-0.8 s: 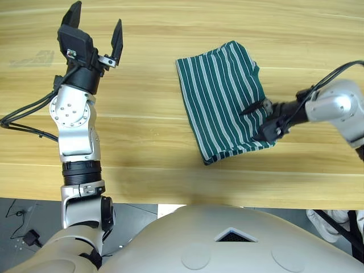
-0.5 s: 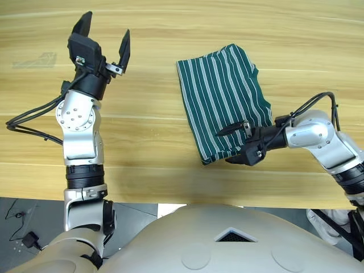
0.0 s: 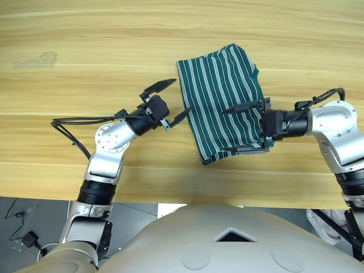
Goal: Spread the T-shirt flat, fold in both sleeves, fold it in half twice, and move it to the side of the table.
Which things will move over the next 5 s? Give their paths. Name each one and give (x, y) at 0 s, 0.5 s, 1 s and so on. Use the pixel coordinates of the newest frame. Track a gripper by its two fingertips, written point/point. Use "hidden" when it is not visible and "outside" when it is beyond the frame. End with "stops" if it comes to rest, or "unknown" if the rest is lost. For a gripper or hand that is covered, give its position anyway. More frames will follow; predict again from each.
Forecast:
green striped T-shirt: (226, 105) (227, 110) (219, 115) (210, 119) (207, 121) (207, 121) (207, 121) (207, 121) (207, 121) (207, 119) (207, 117)
left gripper: (176, 80)/(193, 106) (215, 118)/(220, 144) (202, 120)/(207, 146) (189, 121)/(194, 148) (163, 124)/(169, 151) (152, 148)/(155, 172) (167, 154)/(169, 177) (173, 149)/(172, 171) (174, 156)/(174, 170) (173, 156)/(173, 166) (170, 152)/(170, 158)
right gripper: (224, 150)/(222, 113) (262, 7)/(312, 0) (263, 17)/(307, 0) (264, 26)/(301, 0) (257, 85)/(278, 57) (249, 147)/(252, 127) (246, 164)/(247, 142) (238, 171)/(234, 150) (237, 170)/(235, 161) (240, 162)/(240, 157) (247, 150)/(247, 144)

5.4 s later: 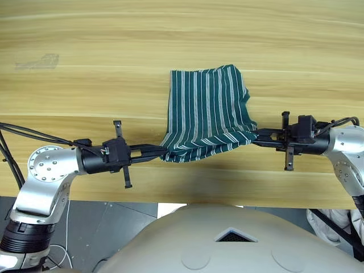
green striped T-shirt: (208, 114) (206, 140) (209, 118) (202, 109) (198, 104) (198, 104) (198, 104) (199, 100) (271, 92) (336, 97) (347, 102)
left gripper: (168, 149)/(168, 152) (164, 185)/(164, 189) (164, 109)/(164, 112) (157, 89)/(158, 92) (135, 59)/(147, 66) (80, 19)/(112, 26) (49, 0)/(90, 0) (75, 0)/(112, 0) (83, 3)/(118, 5) (89, 9)/(123, 13) (113, 20)/(144, 24)
right gripper: (252, 140)/(253, 133) (259, 165)/(257, 159) (250, 100)/(251, 92) (236, 81)/(239, 73) (228, 69)/(236, 57) (208, 83)/(217, 59) (174, 101)/(173, 73) (171, 93)/(170, 66) (265, 75)/(279, 60) (349, 77)/(358, 72) (323, 57)/(340, 55)

